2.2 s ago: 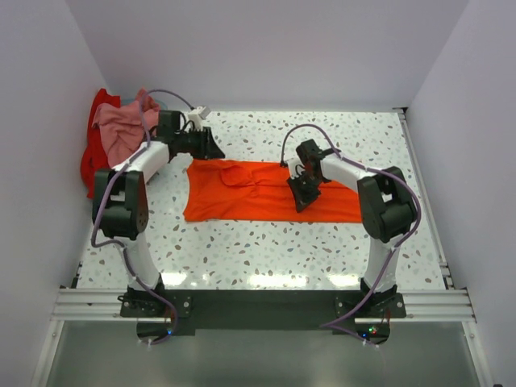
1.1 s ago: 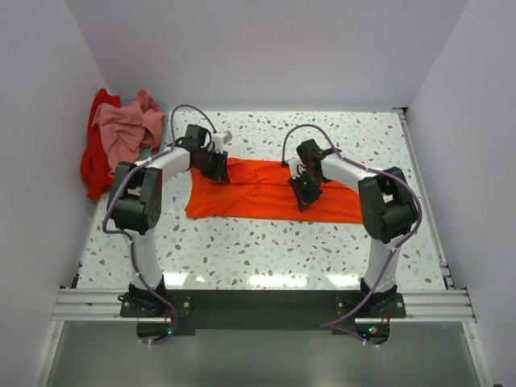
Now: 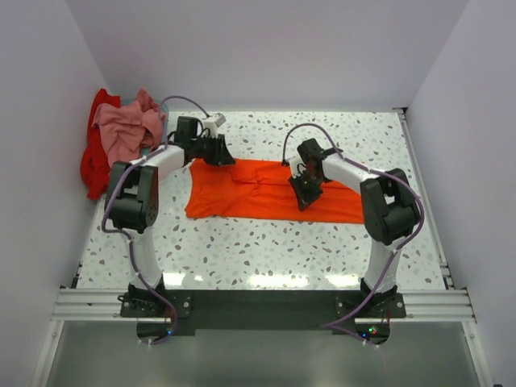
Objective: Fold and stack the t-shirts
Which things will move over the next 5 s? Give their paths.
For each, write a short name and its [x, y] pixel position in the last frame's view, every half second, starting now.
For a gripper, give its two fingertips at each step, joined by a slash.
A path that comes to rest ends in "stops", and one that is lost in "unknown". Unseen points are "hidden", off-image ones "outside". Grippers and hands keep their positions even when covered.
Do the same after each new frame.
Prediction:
orange t-shirt: [277, 192] [277, 192] [277, 192] [277, 192] [280, 193] [283, 190] [276, 190] [275, 200] [268, 210] [268, 205] [268, 203]
robot's left gripper: [232, 161]/[235, 162] [232, 182]/[234, 183] [240, 169]/[243, 170] [228, 163]/[236, 166] [215, 196]/[222, 198] [233, 138]/[242, 143] [224, 121]/[238, 128] [218, 152]/[231, 157] [237, 159]/[247, 163] [251, 135]/[263, 143] [237, 115]/[250, 124]
robot's right gripper: [301, 209]/[301, 209] [302, 205]/[302, 205] [310, 205]/[310, 205] [334, 169]/[334, 169] [342, 178]/[342, 178] [330, 230]/[331, 229] [321, 225]/[321, 224] [311, 249]/[311, 249] [280, 247]/[280, 245] [300, 171]/[301, 171] [287, 149]/[288, 148]

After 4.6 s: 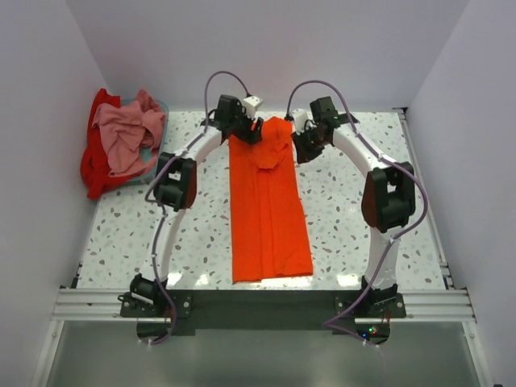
orange t-shirt: [268, 203] [268, 203] [264, 196] [260, 191] stops
robot's left gripper: [249, 130]/[261, 138] [238, 130]/[249, 137] [236, 159]/[246, 163] [236, 151]/[246, 155] [216, 162]/[225, 179] [227, 235]/[225, 253] [236, 249]/[232, 265] [230, 255]/[224, 270] [229, 254]/[225, 265] [229, 256]/[229, 256] [232, 244]/[232, 244]
robot's right gripper: [298, 162]/[298, 162] [284, 147]/[285, 147] [287, 145]/[289, 145] [289, 142]/[296, 139] [292, 162]/[302, 150] [283, 248]/[285, 239] [277, 265]/[277, 254] [286, 266]/[284, 253] [288, 268]/[286, 259] [283, 260]/[283, 260] [282, 258]/[282, 258]

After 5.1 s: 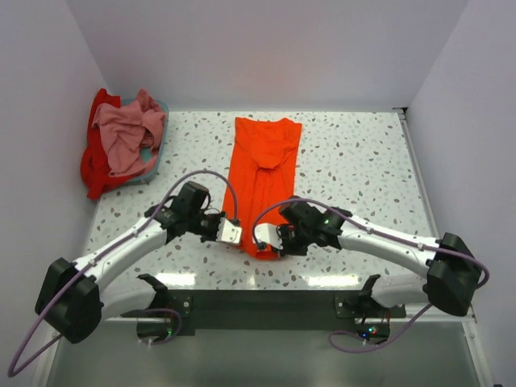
orange t-shirt: [262, 186] [262, 177] [262, 170] [262, 169] [262, 168] [262, 168] [262, 168] [262, 166] [266, 160] [270, 187] [269, 198]
robot's left gripper: [233, 235]/[233, 235] [235, 193]/[235, 193] [240, 169]/[240, 169] [242, 164]/[242, 164] [226, 146]/[227, 157] [223, 185]/[222, 199] [226, 203]/[224, 216] [226, 206]/[226, 206] [232, 188]/[232, 188] [239, 229]/[239, 229] [241, 195]/[241, 195]
robot's right gripper: [283, 252]/[283, 252] [281, 212]/[281, 212] [282, 184]/[282, 184] [283, 178]/[283, 178] [289, 170]/[292, 160] [280, 216]/[281, 206] [284, 222]/[285, 213] [285, 215]/[285, 215] [297, 193]/[297, 193] [312, 224]/[312, 224] [308, 209]/[308, 209]

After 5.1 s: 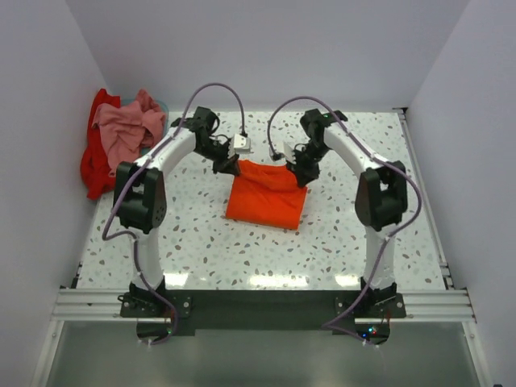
orange t-shirt: [267, 194] [268, 188] [265, 239] [265, 239] [265, 239] [265, 239] [265, 238] [265, 234] stops
robot's left gripper: [241, 174]/[241, 174] [243, 174]/[243, 174] [235, 215]/[235, 218] [260, 206]/[257, 217] [267, 217]/[265, 225] [267, 222]/[267, 222] [271, 211]/[271, 211] [272, 200]/[272, 200] [269, 190]/[268, 199] [247, 180]/[246, 192] [242, 191]/[241, 201]
robot's right gripper: [300, 186]/[300, 186] [297, 180]/[297, 180] [299, 230]/[299, 224] [284, 196]/[286, 194] [272, 199]/[274, 198] [266, 213]/[267, 213] [264, 219]/[265, 219] [264, 221]/[265, 221] [266, 216]/[268, 216] [279, 206]/[283, 202] [298, 210]/[303, 205]

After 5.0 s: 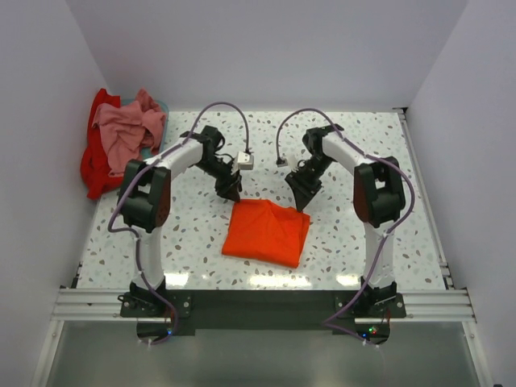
orange t-shirt: [265, 232] [265, 232] [265, 232] [265, 232] [269, 224] [271, 208] [274, 201] stops
robot's left gripper: [242, 191]/[241, 201] [242, 197]/[241, 204] [242, 201]/[242, 204] [241, 202]/[241, 202] [241, 195]/[241, 195] [241, 183]/[241, 183] [232, 166]/[238, 176] [264, 204]/[269, 209] [255, 221]/[259, 218] [243, 171]/[262, 178] [258, 188]/[282, 196]
robot's right gripper: [298, 211]/[303, 206] [297, 214]/[301, 210] [300, 215]/[302, 213] [304, 211]/[304, 211] [311, 206]/[311, 206] [310, 188]/[310, 188] [302, 167]/[316, 157] [276, 209]/[286, 208] [294, 221]/[301, 227] [324, 200]/[338, 200] [343, 201]/[367, 196]

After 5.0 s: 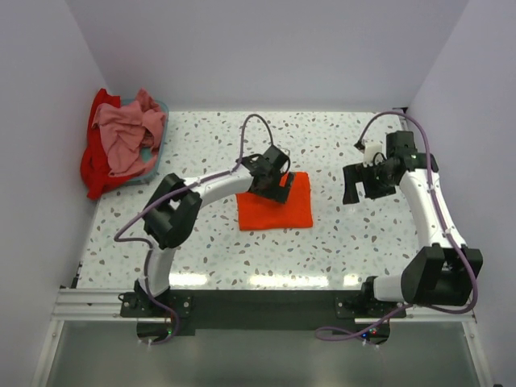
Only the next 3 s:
orange t-shirt: [274, 201] [239, 200] [182, 213] [150, 232] [135, 233] stops
robot's left gripper: [258, 192]/[282, 200] [221, 188]/[243, 198] [162, 209]/[186, 218] [124, 228]/[148, 238] [110, 219]/[135, 228] [156, 128]/[184, 142] [202, 177]/[222, 194]
robot's right gripper: [344, 202]/[368, 196] [347, 200]/[371, 193] [347, 198]/[370, 190] [346, 197]/[368, 188] [345, 198]/[366, 189] [344, 198]/[366, 187] [343, 215]/[365, 207]

